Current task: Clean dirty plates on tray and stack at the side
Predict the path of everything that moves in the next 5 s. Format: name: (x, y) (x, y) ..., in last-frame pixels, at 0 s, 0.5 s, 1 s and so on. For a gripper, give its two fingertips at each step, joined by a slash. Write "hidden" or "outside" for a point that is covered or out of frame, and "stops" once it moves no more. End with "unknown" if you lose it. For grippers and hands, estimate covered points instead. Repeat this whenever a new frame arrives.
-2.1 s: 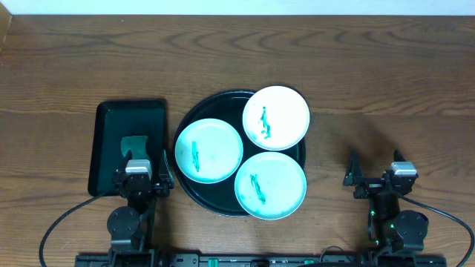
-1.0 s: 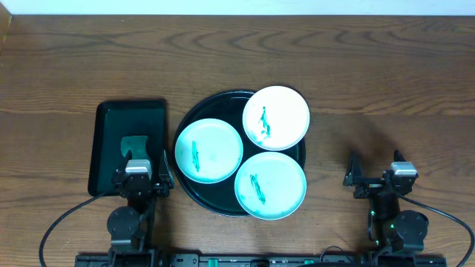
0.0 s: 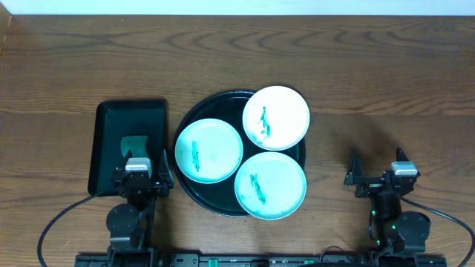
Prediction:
left gripper: (129, 150)/(164, 149) (122, 139)/(160, 137) (126, 130)/(163, 129) (130, 120)/(166, 120) (125, 129)/(160, 126) (106, 136)/(140, 129) (103, 136)/(137, 129) (105, 139)/(139, 133) (107, 142)/(141, 136) (117, 150)/(144, 146) (124, 154)/(143, 151)
right gripper: (355, 149)/(399, 148) (360, 142)/(407, 137) (355, 132)/(380, 122) (350, 122)/(353, 106) (315, 117)/(308, 101) (263, 128)/(257, 116) (243, 142)/(238, 131) (240, 144)/(236, 134) (238, 146)/(234, 137) stops

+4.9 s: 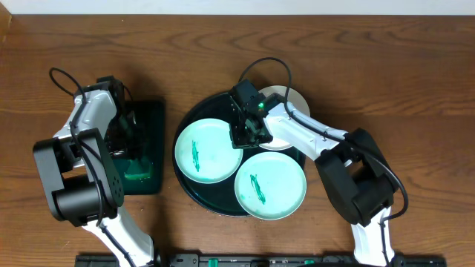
mint green plate: (270, 185) (270, 185) (270, 185) (270, 185) (270, 185) (270, 185) (270, 185) (269, 186) (262, 189) (260, 190) (264, 187)
green sponge: (137, 157) (134, 146) (136, 137) (156, 138) (176, 138) (194, 147) (210, 154) (203, 154) (201, 144) (193, 141) (196, 149)
left gripper: (125, 156)/(144, 154) (123, 145)/(141, 142) (126, 136)/(143, 134) (147, 135)/(163, 135) (167, 134)/(182, 136) (185, 142)/(201, 145) (201, 148)/(215, 151) (194, 149)/(209, 151) (193, 140)/(208, 143) (186, 137)/(201, 140) (189, 145)/(204, 147)

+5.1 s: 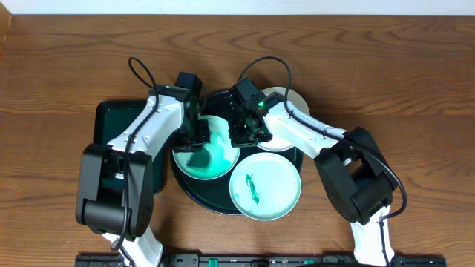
mint green plate: (206, 148) (207, 148) (221, 136) (216, 110) (216, 94) (228, 92) (242, 96) (293, 114) (353, 135) (348, 136) (348, 137)
green sponge: (197, 151) (186, 118) (141, 115) (132, 115) (131, 116) (130, 117) stops
left gripper: (190, 146)/(206, 148) (178, 113)/(194, 116) (131, 113)/(145, 108) (121, 114)/(135, 107) (120, 114)/(135, 107) stops
right gripper: (237, 145)/(232, 139) (240, 144)/(235, 139) (248, 135)/(241, 131) (239, 115)/(232, 108) (235, 97)/(229, 88) (252, 96)/(246, 87) (278, 103)/(272, 96) (329, 121)/(323, 116) (386, 142)/(380, 139) (380, 143)/(376, 139) (327, 136)/(321, 129)

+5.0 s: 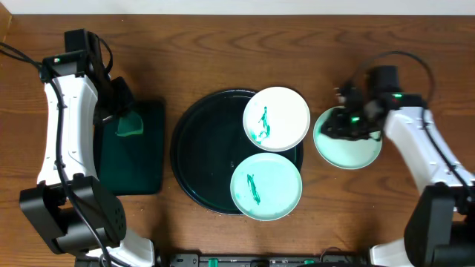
mint green plate: (266, 187) (266, 187) (270, 185) (273, 184) (273, 184) (272, 184) (263, 182) (212, 156) (214, 158) stops
green sponge: (129, 119) (129, 119) (129, 119) (129, 119) (129, 119) (129, 119) (129, 119) (134, 119) (136, 120) (148, 129) (195, 158)
left gripper: (118, 117)/(134, 110) (118, 117)/(134, 110) (118, 117)/(134, 110) (118, 117)/(134, 110) (118, 117)/(134, 110) (118, 117)/(134, 110) (118, 117)/(134, 110) (125, 116)/(140, 109) (126, 118)/(142, 111) (139, 126)/(155, 121) (187, 153)/(202, 154)
right gripper: (327, 136)/(321, 129) (301, 154)/(296, 143) (298, 152)/(293, 144) (301, 151)/(295, 142) (314, 168)/(302, 168) (306, 174)/(299, 175) (296, 168)/(289, 167) (246, 152)/(240, 152) stops

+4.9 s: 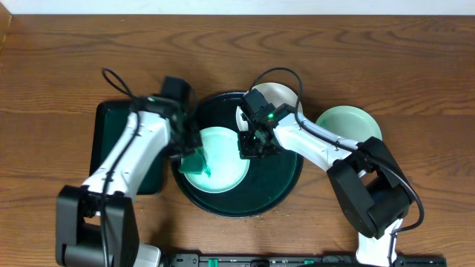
mint green plate: (215, 159) (215, 159) (215, 159) (215, 161) (215, 162) (215, 162) (214, 162) (214, 162) (214, 162) (215, 162) (220, 143)
green sponge: (192, 157) (205, 162) (213, 158) (216, 159) (218, 160) (213, 160) (203, 161) (185, 151) (167, 141) (148, 131) (146, 133)
left gripper: (184, 152)/(200, 153) (197, 158)/(212, 159) (205, 155)/(220, 156) (207, 156)/(222, 156) (210, 157)/(224, 156) (205, 157)/(219, 156) (194, 158)/(209, 156) (176, 149)/(190, 145) (157, 139)/(172, 134) (138, 130)/(153, 123) (136, 131)/(150, 124)

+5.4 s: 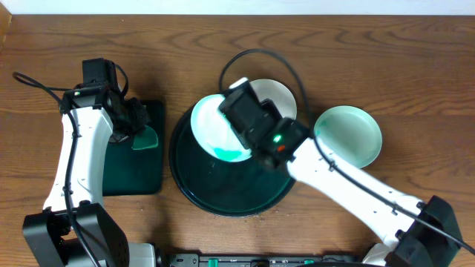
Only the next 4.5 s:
mint green plate: (225, 128) (221, 128) (218, 128) (226, 116) (344, 99) (351, 136) (349, 136) stops
white plate: (263, 111) (263, 111) (263, 111) (263, 111) (263, 111) (263, 111) (263, 111) (263, 111) (263, 112) (242, 119)
right gripper: (252, 144)/(244, 141) (249, 139)/(242, 135) (246, 134)/(239, 129) (260, 122)/(254, 118) (381, 116)/(374, 112) (379, 145)/(372, 141) (339, 107)/(333, 99) (304, 93)/(298, 86) (294, 102)/(289, 100) (277, 108)/(271, 106)

